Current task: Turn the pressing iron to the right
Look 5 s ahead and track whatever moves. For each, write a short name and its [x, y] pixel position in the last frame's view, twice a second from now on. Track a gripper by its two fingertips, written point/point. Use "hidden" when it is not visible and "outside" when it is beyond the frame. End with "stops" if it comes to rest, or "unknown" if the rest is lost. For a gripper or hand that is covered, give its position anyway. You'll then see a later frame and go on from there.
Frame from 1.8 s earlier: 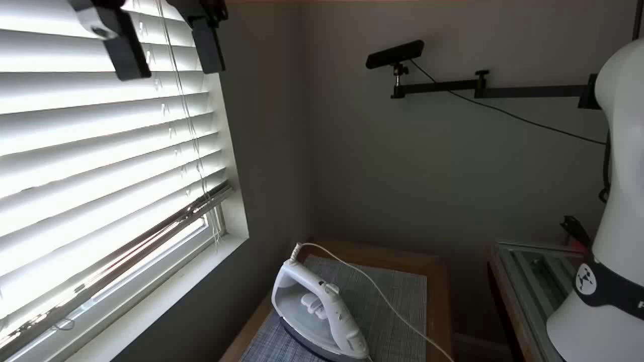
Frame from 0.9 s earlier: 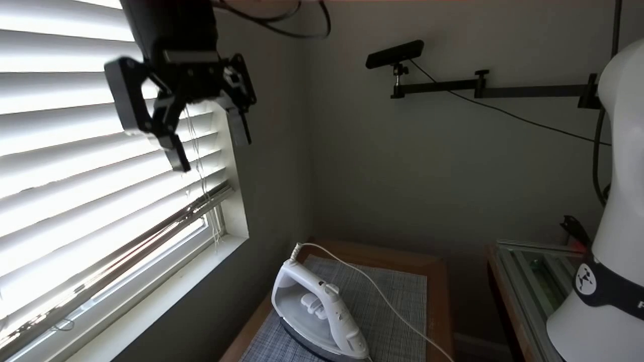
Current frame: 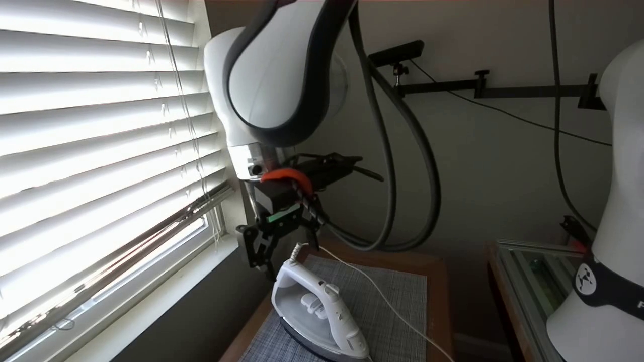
white pressing iron: [318, 314] [318, 314] [318, 314] [318, 314] [318, 315] [321, 315] [321, 315] [319, 315] [321, 314] [332, 311] [338, 310]
gripper: [313, 250]/[274, 277] [333, 261]/[296, 286] [340, 270]/[305, 293] [334, 278]/[305, 296] [326, 288]/[313, 297] [329, 296]/[320, 302] [328, 303]/[328, 303] [321, 301]/[321, 301] [324, 296]/[324, 296] [336, 295]/[336, 295] [341, 295]/[341, 295]

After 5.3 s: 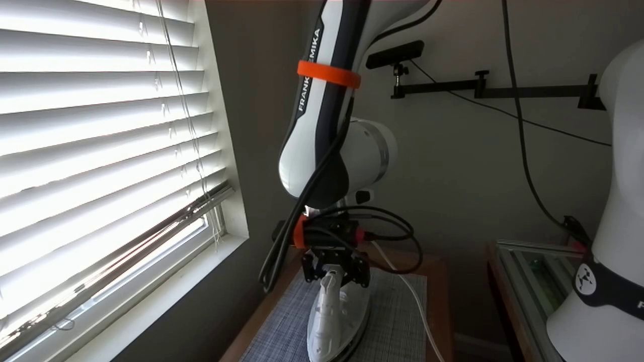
gripper: [340, 295]/[340, 295] [340, 297]/[340, 297] [342, 299]/[342, 299] [346, 300]/[338, 300] [348, 292]/[319, 289] [348, 266]/[307, 265] [329, 247]/[295, 255] [306, 255]/[297, 259] [307, 262]/[307, 262] [310, 271]/[309, 271] [316, 277]/[316, 277]

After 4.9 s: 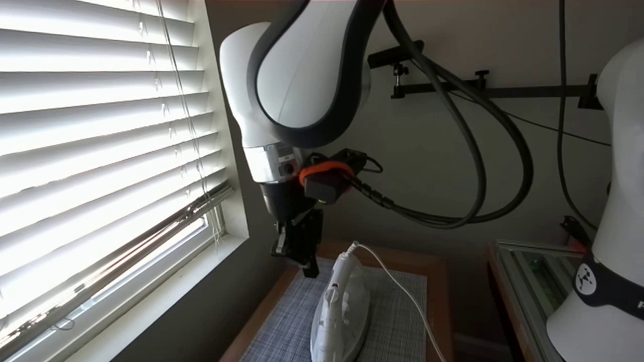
gripper: [313, 274]/[313, 274] [324, 285]/[324, 285] [327, 292]/[327, 292] [329, 288]/[329, 288] [329, 291]/[329, 291] [329, 290]/[329, 291] [327, 291]/[327, 292] stops

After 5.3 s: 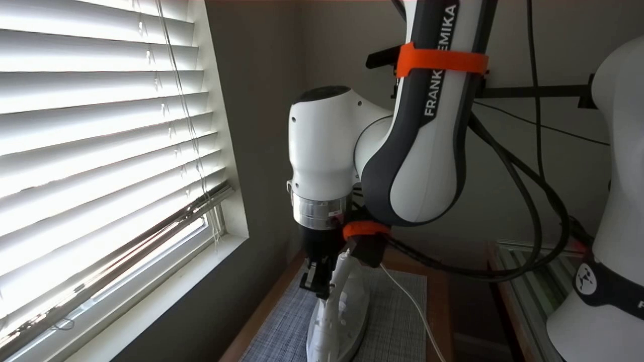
gripper: [323, 296]/[322, 296] [320, 297]/[320, 297] [320, 297]/[320, 297] [320, 297]/[320, 297] [320, 297]/[320, 297] [323, 295]/[323, 295] [325, 288]/[325, 288] [322, 277]/[318, 287] [322, 262]/[307, 291] [325, 234]/[303, 270] [328, 205]/[303, 240]

